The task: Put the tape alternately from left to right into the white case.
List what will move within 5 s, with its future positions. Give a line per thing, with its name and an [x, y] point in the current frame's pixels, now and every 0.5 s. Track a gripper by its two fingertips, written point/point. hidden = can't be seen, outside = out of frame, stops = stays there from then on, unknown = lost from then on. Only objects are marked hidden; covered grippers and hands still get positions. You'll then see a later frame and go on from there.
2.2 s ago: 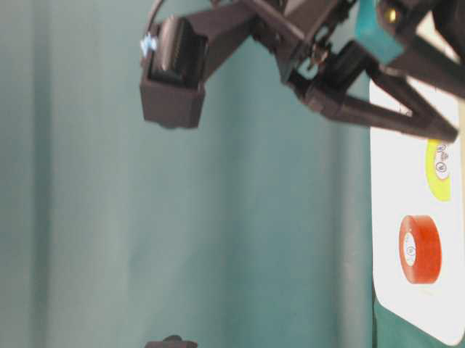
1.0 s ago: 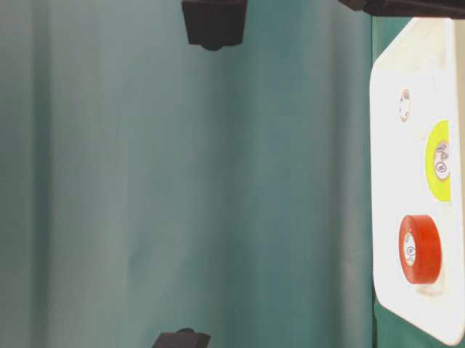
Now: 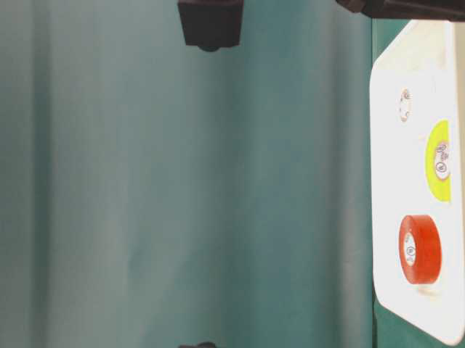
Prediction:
black tape roll: hidden hidden hidden hidden hidden hidden hidden hidden hidden [462, 246] [444, 246]
left gripper: outside outside outside outside outside outside outside outside outside [464, 258]/[464, 277] [447, 253]/[459, 266]

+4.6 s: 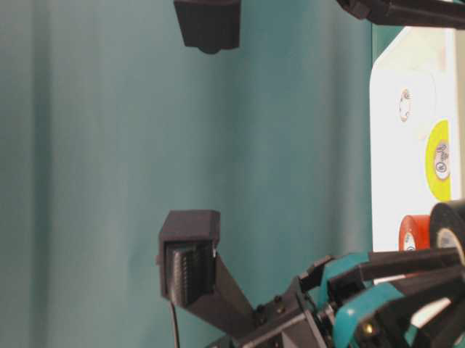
black tape roll: [459, 245] [441, 246] [424, 248] [439, 246] [449, 246] stops
left gripper: [462, 257]/[464, 274] [445, 253]/[458, 265] [427, 249]/[451, 255] [424, 245]/[455, 256] [425, 245]/[458, 260] [418, 243]/[458, 264] [425, 249]/[460, 283] [463, 278]/[464, 328] [464, 294]/[464, 347] outside outside

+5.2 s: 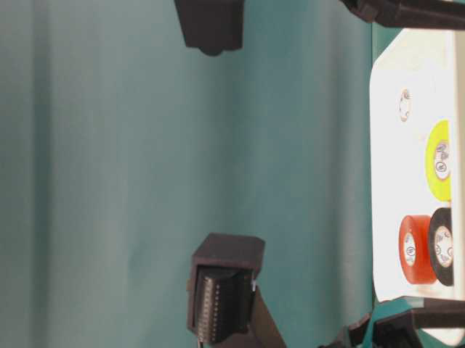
blue tape roll: hidden hidden hidden hidden hidden hidden hidden hidden [443, 47] [408, 63] [404, 63]
right gripper: outside outside outside outside outside outside outside outside [419, 64]/[437, 52] [385, 74]/[399, 69] [383, 70]/[396, 67]

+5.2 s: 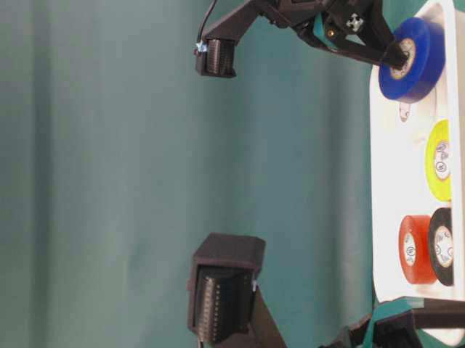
blue tape roll: [412, 60] [412, 65] [424, 74] [442, 83] stops
right gripper: [391, 66]/[405, 64] [391, 71]/[405, 69] [387, 73]/[408, 73] [382, 72]/[412, 75] [384, 72]/[415, 71] [389, 69]/[422, 57] [420, 53]/[461, 26] [445, 37]/[464, 4] [446, 37]/[464, 4] [448, 36]/[464, 3] [451, 35]/[464, 1]

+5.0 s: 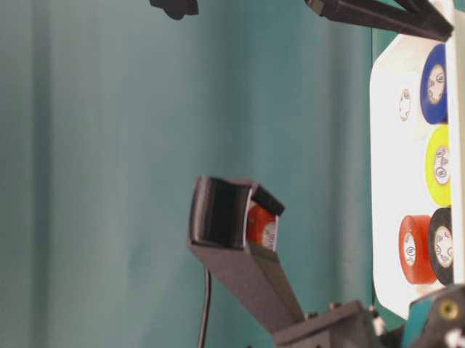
teal tape roll: hidden hidden hidden hidden hidden hidden hidden hidden hidden [464, 214] [444, 204]
left gripper: outside outside outside outside outside outside outside outside outside [464, 216]/[464, 216] [437, 206]/[441, 206]
right gripper: [450, 35]/[464, 1] [453, 32]/[464, 1] [456, 30]/[464, 0] [458, 29]/[464, 0] [459, 26]/[464, 0] stops

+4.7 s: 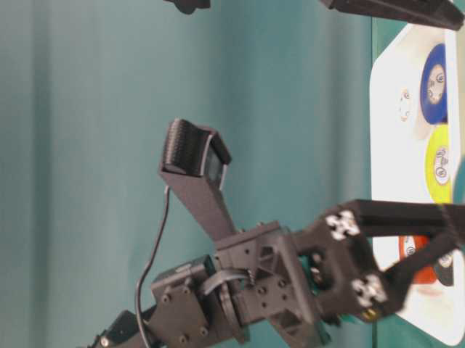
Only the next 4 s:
teal tape roll: [464, 214] [432, 199] [382, 185] [376, 187] [392, 184] [413, 182] [417, 181] stops
left gripper: [464, 216]/[464, 216] [422, 201]/[427, 201] [375, 189]/[379, 189] [370, 190]/[374, 189] [379, 188]/[384, 189] [384, 187]/[391, 190] [389, 201]/[410, 205] [415, 223]/[442, 232] [450, 241]/[464, 257]

